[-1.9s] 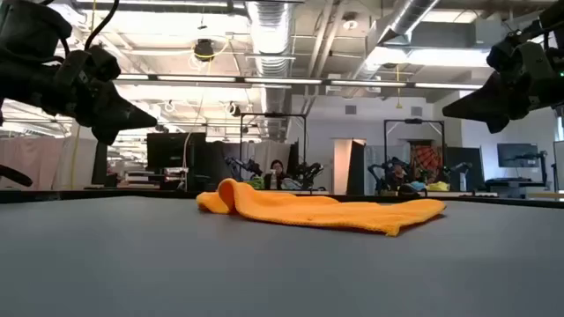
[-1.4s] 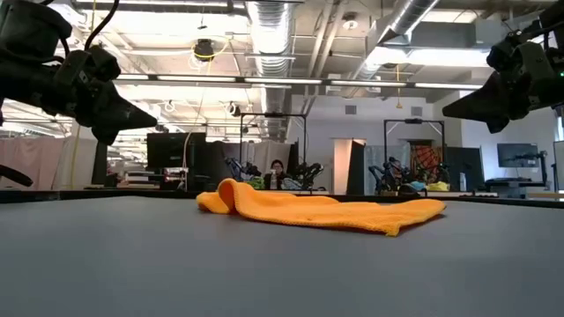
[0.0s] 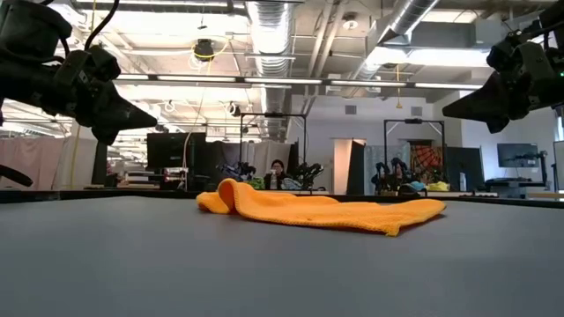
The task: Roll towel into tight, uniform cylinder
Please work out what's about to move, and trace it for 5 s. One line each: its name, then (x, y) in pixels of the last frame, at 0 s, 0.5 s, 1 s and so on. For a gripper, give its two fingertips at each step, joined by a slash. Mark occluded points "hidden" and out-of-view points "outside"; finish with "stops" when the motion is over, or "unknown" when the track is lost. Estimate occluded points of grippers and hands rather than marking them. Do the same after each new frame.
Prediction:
orange towel: (319, 210) (319, 210) (319, 210) (319, 210) (319, 210) (319, 210) (319, 210) (319, 210) (319, 210) (306, 205) (294, 200)
left gripper: (157, 122)/(155, 121) (157, 122)/(155, 121) (158, 118)/(156, 115) (151, 23)/(148, 19) (193, 41)/(190, 39) (273, 90)/(277, 83) (352, 171)/(358, 163) (370, 207)/(378, 196) (371, 232)/(382, 218) (327, 212)/(336, 199) (283, 191)/(289, 179)
right gripper: (442, 113)/(443, 109) (442, 113)/(443, 109) (441, 113)/(442, 109) (440, 53)/(441, 49) (408, 60)/(410, 56) (394, 60)/(395, 56) (400, 94)/(398, 89) (408, 107)/(405, 99) (418, 116)/(414, 105) (423, 151)/(415, 141) (428, 185)/(417, 178)

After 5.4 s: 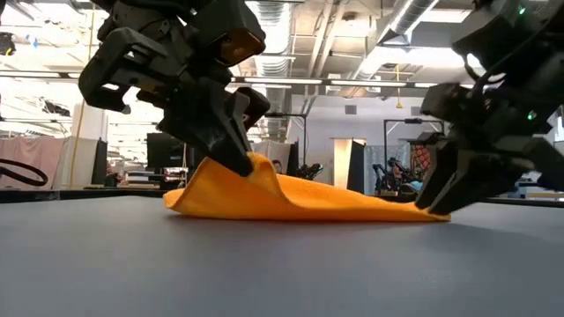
orange towel: (284, 195) (281, 196) (277, 197) (272, 175) (269, 142) (270, 125) (271, 107) (273, 112) (250, 152) (196, 203) (159, 204)
left gripper: (248, 174)/(252, 164) (250, 172)/(254, 162) (250, 173)/(254, 163) (248, 124)/(254, 107) (244, 57)/(252, 33) outside outside outside (131, 73)/(142, 60) (43, 131)/(61, 122) (0, 128)/(14, 120)
right gripper: (433, 213)/(418, 207) (434, 196)/(418, 189) (446, 206)/(427, 193) (438, 199)/(425, 187) (415, 156)/(411, 151) (392, 87)/(388, 82) (369, 18)/(365, 14) (393, 44)/(388, 39) (413, 96)/(408, 91) (381, 148)/(376, 142) (308, 188)/(303, 185)

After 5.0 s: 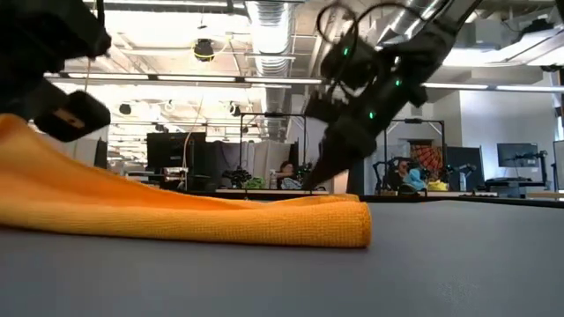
orange towel: (159, 204) (192, 180) (293, 200) (320, 211) (322, 212) (322, 212) (301, 216) (294, 216) (293, 216) (289, 216) (269, 192)
left gripper: (0, 128)/(14, 120) (20, 88)/(39, 74) (6, 110)/(40, 119) (206, 65)/(204, 51) (260, 192)/(283, 178) (250, 233)/(266, 215) (121, 234)/(135, 220) (90, 230)/(105, 219) (91, 229)/(106, 218) (91, 229)/(106, 218) (131, 149)/(145, 139)
right gripper: (308, 188)/(303, 185) (352, 209)/(345, 205) (434, 210)/(425, 207) (449, 198)/(441, 195) (439, 181)/(434, 176) (456, 181)/(451, 177) (488, 182)/(483, 177) (546, 215)/(529, 209) (550, 226)/(529, 224) (518, 223)/(507, 219) (506, 184)/(500, 179)

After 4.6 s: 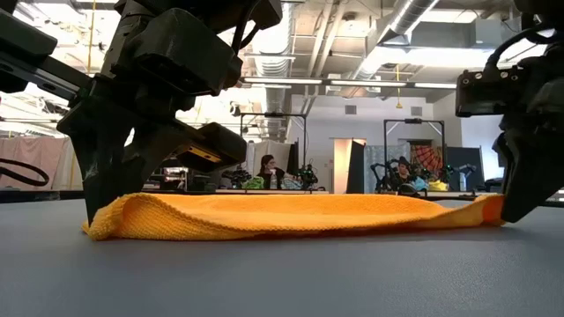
orange towel: (287, 216) (264, 187) (256, 119) (263, 96) (260, 124) (275, 168) (244, 199) (232, 205) (229, 207) (234, 207) (239, 207)
left gripper: (91, 229)/(106, 218) (141, 129)/(155, 119) outside (175, 10)/(184, 3) (101, 37)/(114, 25) (6, 113)/(10, 103) (40, 162)/(54, 148) (80, 171)/(88, 160) (92, 180)/(98, 171) (100, 182)/(106, 175) (103, 185)/(109, 179)
right gripper: (510, 222)/(502, 217) (505, 174)/(499, 169) (425, 73)/(419, 66) (381, 63)/(376, 58) (426, 94)/(421, 89) (538, 136)/(537, 128) (432, 169)/(425, 165) (412, 174)/(406, 171) (427, 175)/(419, 170) (448, 196)/(435, 191) (448, 207)/(433, 203)

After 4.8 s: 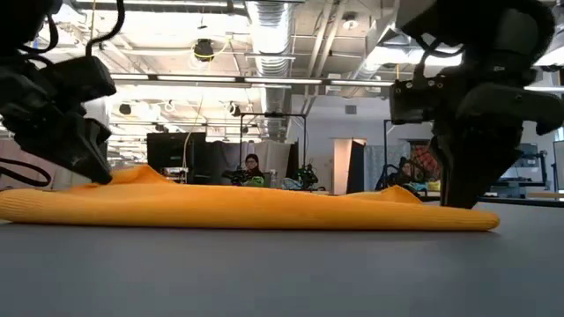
orange towel: (238, 206) (241, 209) (245, 211) (245, 211) (245, 211) (245, 211) (245, 211) (246, 210) (253, 210) (255, 212) (247, 213)
left gripper: (105, 183)/(111, 177) (100, 189)/(106, 183) (95, 195)/(100, 188) (114, 159)/(119, 154) (118, 167)/(126, 161) (119, 189)/(131, 182) (119, 195)/(130, 186) (123, 196)/(129, 191) (132, 188)/(138, 183) (127, 191)/(133, 186) (116, 198)/(122, 192)
right gripper: (461, 212)/(443, 208) (429, 199)/(418, 195) (397, 187)/(392, 183) (403, 198)/(396, 195) (402, 200)/(395, 197) (401, 199)/(394, 196) (405, 203)/(395, 200) (406, 203)/(397, 199) (419, 193)/(412, 190) (420, 186)/(413, 183) (418, 187)/(411, 183)

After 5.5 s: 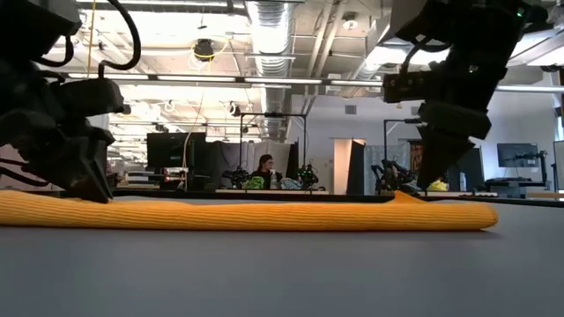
orange towel: (238, 214) (231, 212) (234, 214) (292, 212) (313, 217) (285, 227) (257, 232) (251, 233) (251, 233) (248, 232) (207, 232)
left gripper: (105, 203)/(113, 196) (122, 154)/(130, 149) (81, 181)/(99, 178) (78, 207)/(99, 206) (123, 172)/(136, 170) (156, 137)/(162, 134) (149, 187)/(157, 182) (160, 195)/(170, 190) (176, 191)/(187, 188) (139, 209)/(166, 203) (143, 212)/(159, 210)
right gripper: (423, 189)/(417, 184) (406, 184)/(401, 179) (402, 198)/(392, 192) (474, 202)/(448, 195) (455, 192)/(432, 184) (382, 186)/(374, 179) (451, 199)/(440, 188) (377, 180)/(368, 171) (266, 152)/(261, 146) (219, 187)/(213, 180) (246, 202)/(238, 197)

